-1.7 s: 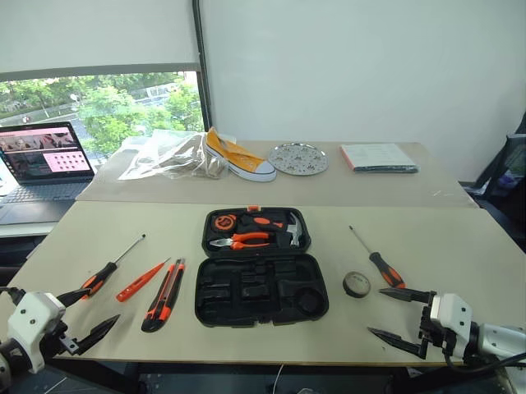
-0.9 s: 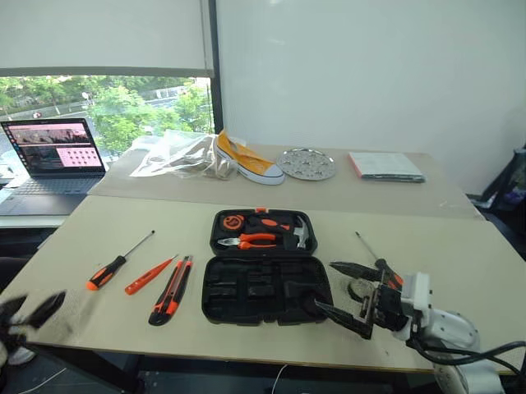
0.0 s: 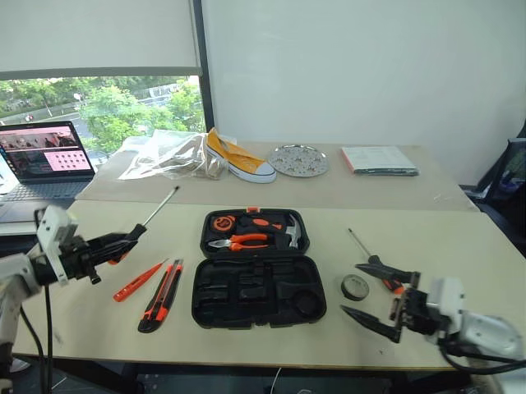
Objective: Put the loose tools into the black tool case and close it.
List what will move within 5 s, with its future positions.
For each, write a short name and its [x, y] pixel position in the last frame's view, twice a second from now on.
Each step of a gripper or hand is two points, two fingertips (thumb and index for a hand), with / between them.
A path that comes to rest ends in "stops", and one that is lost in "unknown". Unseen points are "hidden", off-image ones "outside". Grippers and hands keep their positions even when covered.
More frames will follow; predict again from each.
black and orange screwdriver: [136, 233] [184, 249] [232, 264] [245, 268] stops
black and orange screwdriver: [376, 263] [378, 264] [379, 264] [382, 266] [383, 266] [383, 266] [383, 265] [382, 265] [354, 266] [307, 267] [281, 269]
left gripper: [133, 236]/[138, 240] [184, 249]/[187, 254] [235, 262]/[237, 267] [245, 253]/[246, 268] [247, 256]/[250, 265] [233, 263]/[236, 276] [206, 264]/[210, 288] [179, 264]/[185, 300] [180, 268]/[187, 306] [184, 271]/[192, 308] [187, 274]/[196, 310]
right gripper: [354, 265]/[339, 305] [362, 271]/[345, 312] [369, 278]/[351, 318] [369, 279]/[350, 317] [366, 277]/[346, 315] [374, 273]/[353, 306] [390, 265]/[367, 289] [406, 258]/[380, 273] [368, 261]/[352, 273] [311, 263]/[310, 274] [283, 267]/[287, 276]
human hand on the left: outside outside outside [11, 191]/[16, 178] [12, 194]/[21, 185] [14, 197]/[25, 190] [16, 197]/[26, 191] [18, 198]/[26, 192] outside outside outside

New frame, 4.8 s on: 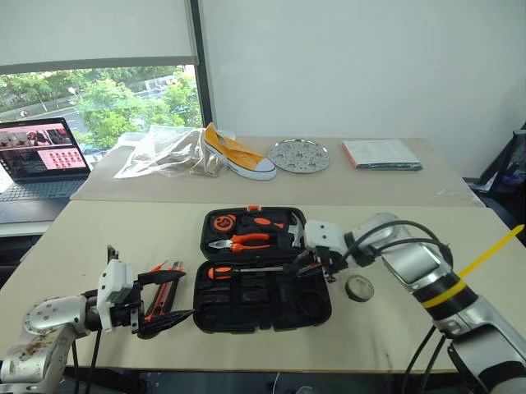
black and orange screwdriver: [282, 268] [279, 271] [277, 274] [280, 273] [280, 274] [271, 273] [273, 278] stops
orange voltage tester pen: [141, 282] [142, 282] [142, 281] [142, 281] [138, 283] [133, 285] stops
black tool case: [261, 271] [261, 271] [261, 270] [261, 270] [257, 271] [252, 271] stops
left gripper: [187, 273]/[196, 310] [187, 274]/[196, 311] [187, 274]/[197, 311] [187, 275]/[197, 311] [186, 275]/[197, 311] [186, 275]/[196, 311] [182, 276]/[193, 311] [180, 274]/[192, 308] [173, 276]/[186, 308] [154, 277]/[170, 307] [121, 276]/[144, 299]
right gripper: [284, 266]/[288, 275] [281, 268]/[286, 277] [279, 269]/[285, 279] [284, 268]/[288, 279] [284, 268]/[289, 279] [275, 268]/[279, 278] [277, 263]/[280, 282] [277, 257]/[280, 274] [267, 270]/[269, 275] [259, 271]/[260, 277] [289, 254]/[287, 279]

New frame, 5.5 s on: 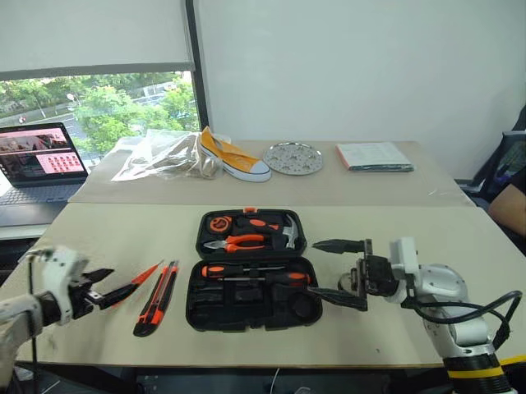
orange voltage tester pen: [135, 284] [137, 266] [168, 258] [233, 286] [235, 286] [235, 286] [235, 287] [234, 287] [233, 287] [232, 287] [236, 286]
orange and black utility knife: [157, 299] [160, 297] [164, 295] [164, 295] [164, 294] [164, 294] [165, 294] [164, 295] [163, 295] [162, 295] [167, 292]
left gripper: [114, 269]/[139, 284] [130, 261]/[142, 269] [170, 253]/[173, 261] [229, 281]/[227, 291] [235, 274]/[233, 289] [247, 258]/[246, 286] [240, 271]/[238, 278] [238, 278]/[235, 285] [226, 284]/[225, 292] [191, 269]/[197, 282] [79, 299]/[110, 315]
right gripper: [312, 245]/[307, 288] [317, 249]/[311, 292] [325, 253]/[319, 295] [329, 254]/[323, 298] [328, 256]/[322, 298] [325, 257]/[318, 298] [325, 259]/[318, 300] [325, 256]/[317, 297] [326, 257]/[318, 298] [328, 258]/[320, 299] [328, 261]/[320, 304]

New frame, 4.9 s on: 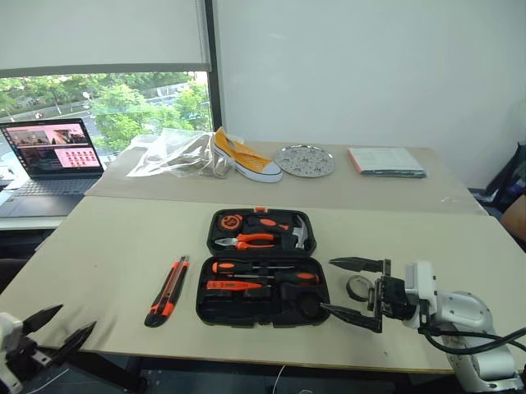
orange and black utility knife: [168, 291] [166, 294] [170, 294] [196, 263] [249, 306] [251, 306] [251, 308] [251, 309] stops
left gripper: [63, 305]/[96, 321] [141, 275]/[168, 291] [163, 290]/[186, 297] [186, 261]/[190, 282] [236, 302]/[237, 319] [237, 300]/[240, 320] [245, 301]/[246, 315] [254, 301]/[253, 309] [255, 303]/[253, 309] [253, 305]/[251, 312] [252, 301]/[249, 308]
right gripper: [329, 262]/[321, 305] [325, 258]/[318, 300] [327, 256]/[319, 297] [329, 259]/[321, 300] [344, 272]/[334, 314] [344, 270]/[334, 313] [344, 270]/[334, 313] [344, 271]/[334, 313] [345, 273]/[334, 316] stops

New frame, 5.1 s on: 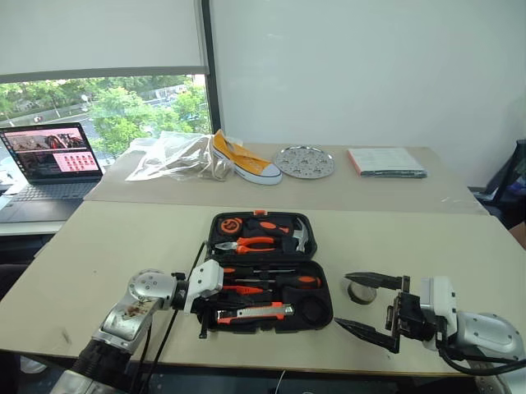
black and orange screwdriver: [247, 272] [245, 272] [247, 272] [249, 270] [248, 271] [250, 271] [247, 271] [249, 272] [250, 272] [244, 275] [244, 282]
black and orange screwdriver: [282, 282] [280, 282] [282, 282] [284, 280] [284, 282] [285, 282] [283, 281] [284, 282] [285, 282] [279, 286] [278, 294]
orange voltage tester pen: [238, 290] [237, 290] [238, 291] [240, 289] [240, 290] [242, 290] [239, 290] [240, 291] [240, 291] [234, 295] [232, 302]
orange and black utility knife: [251, 313] [250, 313] [251, 313] [252, 311] [252, 313] [254, 313] [251, 313] [253, 314] [253, 313] [246, 319] [243, 327]
roll of black tape: [362, 291] [360, 291] [362, 291] [367, 292] [367, 294] [321, 302] [317, 305] [318, 311] [317, 311] [311, 318] [311, 327]
black tool case: [264, 273] [262, 273] [264, 273] [267, 272] [267, 273] [268, 273] [265, 273] [267, 273] [267, 273] [262, 277] [260, 284]
left gripper: [251, 300]/[249, 307] [251, 300]/[248, 308] [184, 270]/[192, 309] [173, 271]/[181, 310] [199, 276]/[203, 321] [201, 280]/[204, 323] [201, 283]/[205, 327] [196, 273]/[202, 314] [169, 252]/[179, 263] [195, 262]/[197, 271] [198, 268]/[200, 276]
right gripper: [344, 276]/[334, 318] [344, 275]/[334, 318] [411, 306]/[391, 341] [372, 279]/[362, 311] [363, 297]/[354, 309] [325, 306]/[316, 321] [319, 306]/[314, 321] [309, 301]/[321, 335] [334, 260]/[332, 270] [321, 267]/[322, 275] [323, 272]/[322, 280]

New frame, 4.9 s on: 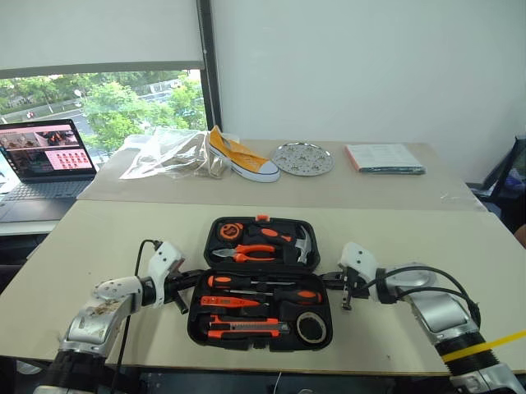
black and orange screwdriver: [244, 282] [242, 280] [242, 282] [242, 279] [242, 276] [240, 265] hidden hidden hidden hidden hidden
black and orange screwdriver: [279, 295] [275, 291] [277, 293] [276, 291] [276, 286] [274, 277] hidden hidden hidden hidden hidden
orange voltage tester pen: [233, 302] [231, 300] [231, 302] [231, 300] [231, 293] [229, 282] hidden hidden hidden hidden hidden
orange and black utility knife: [243, 328] [242, 324] [242, 327] [242, 324] [243, 316] [240, 305] hidden hidden hidden hidden hidden
roll of black tape: [311, 328] [308, 323] [311, 327] [310, 323] [309, 315] [303, 305] hidden hidden hidden hidden hidden
black tool case: [261, 284] [258, 282] [259, 283] [260, 282] [259, 273] [257, 266] [257, 297] [257, 297] [256, 291] [255, 282] [253, 279]
left gripper: [205, 272]/[204, 279] [166, 253]/[183, 264] [219, 253]/[220, 258] [211, 250]/[211, 255] [205, 243]/[205, 249] [196, 240]/[195, 246] [182, 276]/[188, 300] [201, 255]/[202, 261] [210, 244]/[209, 248] [215, 237]/[213, 241] [231, 238]/[229, 242]
right gripper: [319, 276]/[321, 283] [339, 254]/[326, 267] [304, 249]/[303, 254] [307, 248]/[307, 253] [312, 244]/[312, 249] [321, 242]/[318, 248] [326, 268]/[325, 294] [331, 329]/[331, 337] [326, 331]/[326, 335] [319, 319]/[319, 323] [313, 326]/[313, 329]

